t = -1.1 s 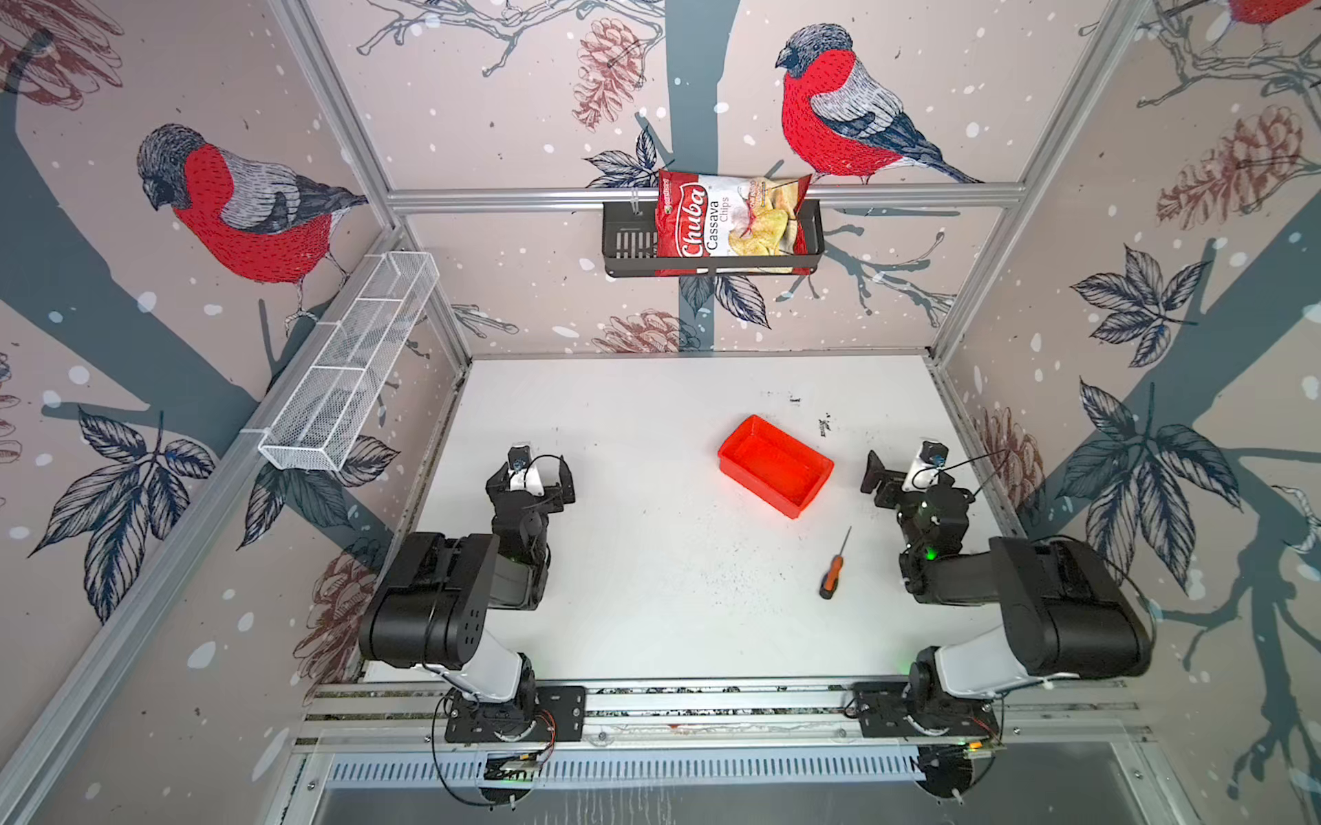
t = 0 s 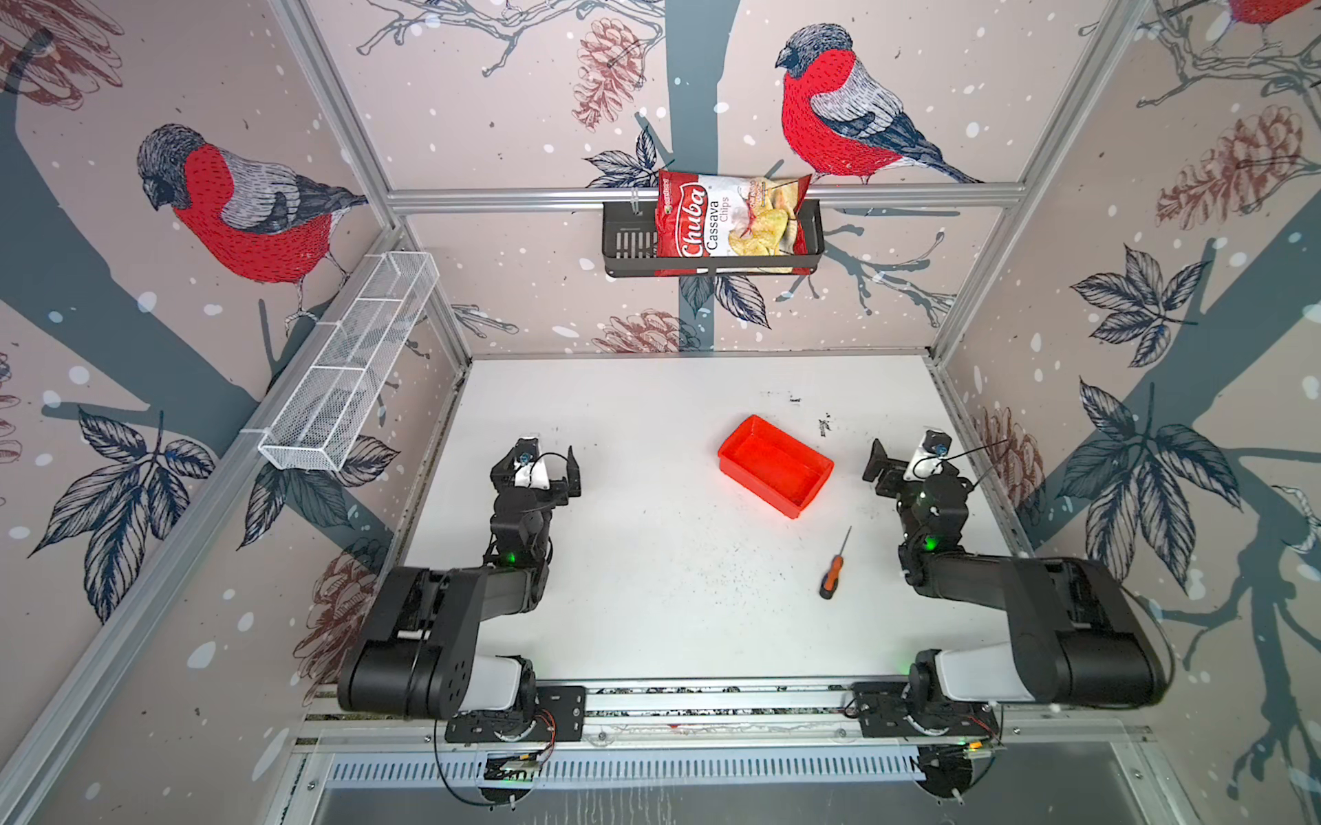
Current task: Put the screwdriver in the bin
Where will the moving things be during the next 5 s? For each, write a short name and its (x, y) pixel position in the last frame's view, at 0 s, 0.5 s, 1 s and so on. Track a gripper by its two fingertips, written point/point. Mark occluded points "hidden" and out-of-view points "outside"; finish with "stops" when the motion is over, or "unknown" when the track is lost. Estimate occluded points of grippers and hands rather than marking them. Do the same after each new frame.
orange-handled screwdriver: (834, 567) (834, 567) (834, 567) (834, 567) (834, 567) (834, 567) (833, 567) (828, 569) (827, 571) (839, 533) hidden
left gripper: (516, 450)/(572, 448) (584, 435)/(640, 460) (673, 491)/(706, 542) (685, 506)/(709, 565) (689, 509)/(712, 569) (691, 509)/(712, 571) (690, 509)/(711, 571) (689, 509)/(710, 572) (689, 509)/(710, 573) (691, 503)/(715, 565) (687, 496)/(717, 554)
right gripper: (875, 439)/(927, 443) (883, 425)/(933, 441) (807, 483)/(830, 509) (800, 529)/(837, 542) (807, 548)/(841, 555) (821, 556)/(842, 563) (822, 558)/(840, 563) (818, 565)/(835, 569) (817, 571)/(836, 575) (830, 534)/(848, 538) (820, 492)/(836, 496)

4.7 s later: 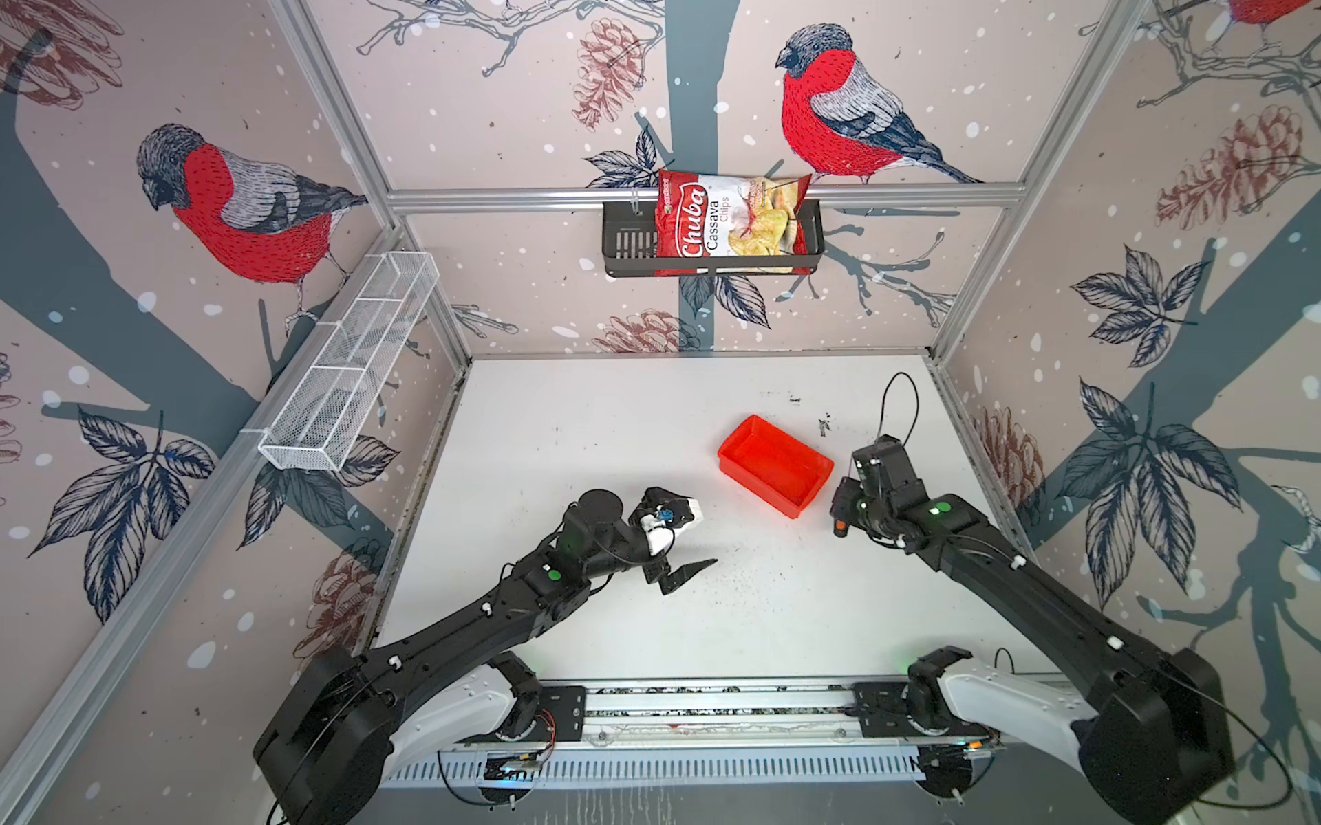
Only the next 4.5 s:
orange-handled screwdriver: (844, 507) hidden hidden (784, 471) stops
left gripper: (691, 499)/(718, 559) (684, 494)/(716, 550) (677, 492)/(713, 545) (674, 493)/(711, 546) (660, 481)/(700, 527) (610, 458)/(658, 488) (535, 464)/(591, 469) (515, 471)/(572, 469) (509, 467)/(566, 463) (506, 462)/(561, 456)
right gripper: (836, 509)/(852, 514) (810, 480)/(825, 484) (787, 466)/(803, 472) (774, 470)/(793, 482) (778, 452)/(801, 472) (821, 428)/(851, 447) (882, 448)/(928, 458) (889, 460)/(937, 469) (889, 454)/(937, 464) (881, 452)/(931, 460)

